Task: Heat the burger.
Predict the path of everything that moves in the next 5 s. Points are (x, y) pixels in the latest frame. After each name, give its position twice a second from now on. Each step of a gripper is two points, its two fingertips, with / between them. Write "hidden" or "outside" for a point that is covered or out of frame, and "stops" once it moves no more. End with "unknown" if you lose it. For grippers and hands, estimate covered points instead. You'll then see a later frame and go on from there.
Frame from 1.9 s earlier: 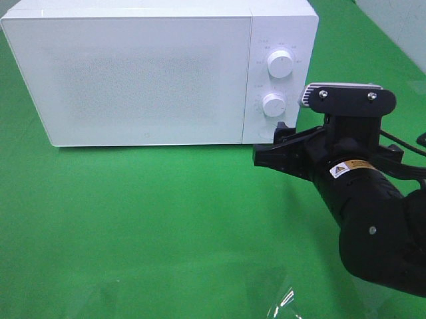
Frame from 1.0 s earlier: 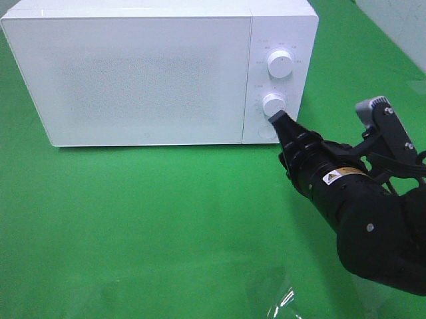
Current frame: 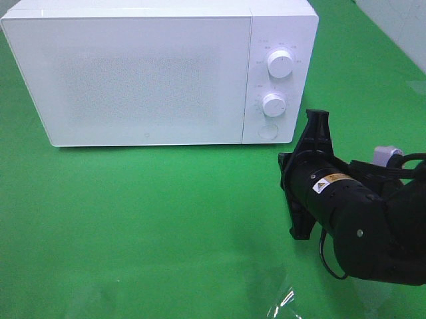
white microwave door: (137, 82) (137, 82) (137, 82) (137, 82) (137, 82) (137, 82) (137, 83) (122, 108) (94, 134) (80, 142) (79, 143)
right gripper: (283, 156)/(283, 159) (279, 147)/(279, 151) (274, 136)/(274, 140) (271, 130)/(271, 134) (268, 129)/(268, 133) (266, 126)/(266, 130) stops

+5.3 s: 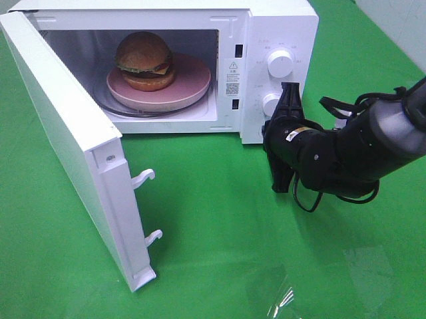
right gripper: (266, 125)/(266, 129) (250, 117)/(257, 145) (234, 117)/(254, 158) (229, 149)/(268, 152) (253, 165)/(265, 130) (251, 132)/(266, 145) (250, 100)/(268, 159) (230, 97)/(246, 161) (194, 83)/(209, 146) (176, 73)/(189, 135) (164, 68)/(174, 127)

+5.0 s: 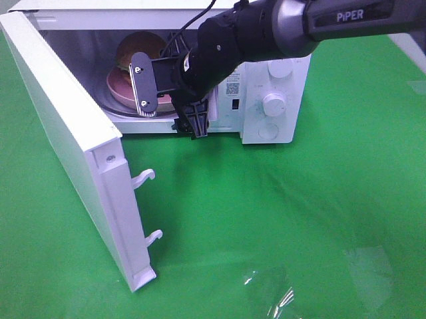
burger: (144, 61) (144, 61) (144, 61) (148, 63) (146, 68) (140, 67) (136, 70) (135, 79) (150, 89) (178, 93) (217, 92)
pink plate: (159, 82) (159, 82) (159, 82) (163, 85) (163, 89) (160, 86) (157, 89) (159, 99) (176, 109) (204, 118) (243, 123)
right gripper: (164, 68)/(174, 127) (162, 66)/(168, 123) (162, 94)/(164, 116) (166, 100)/(167, 110) (168, 104)/(169, 112) (173, 100)/(175, 108) (181, 104)/(183, 112) (189, 116)/(191, 124) (208, 128)/(210, 136) (239, 139)/(241, 147) (283, 147)/(285, 156)

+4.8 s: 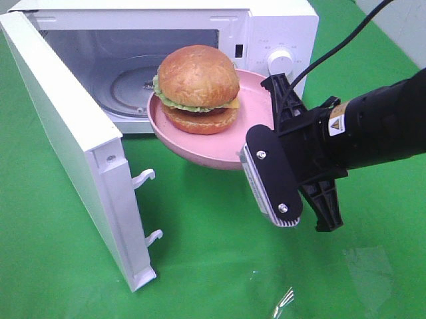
burger: (197, 90) (247, 96) (302, 102) (375, 105) (425, 110) hidden hidden hidden hidden hidden hidden
pink plate: (222, 119) (275, 129) (332, 139) (398, 143) (425, 148) hidden hidden hidden (425, 246) stops
right gripper: (260, 141)/(262, 150) (317, 157)/(319, 167) (375, 171)/(377, 181) (425, 175)/(425, 185) outside outside (425, 229)/(425, 237) (425, 238)/(425, 246) (422, 244)/(422, 251) (416, 244)/(410, 252) (418, 234)/(394, 249)

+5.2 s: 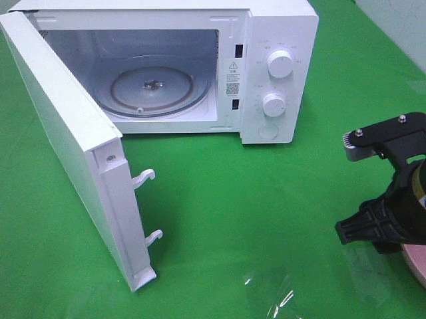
right gripper: (419, 229)/(386, 247) (425, 243)/(396, 261) outside outside outside outside outside outside outside outside outside

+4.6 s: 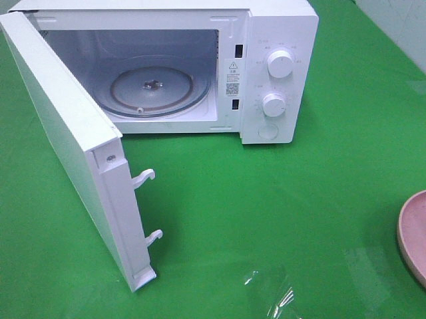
white microwave door: (78, 143) (78, 143) (78, 143) (78, 143) (78, 143) (80, 142) (86, 136) (109, 114) (131, 92) (137, 83) (137, 82)
left gripper: outside outside outside outside outside outside (52, 110)/(56, 114) (93, 93)/(97, 97) (134, 76)/(139, 79) (172, 74)/(177, 76) (186, 79)/(190, 82)

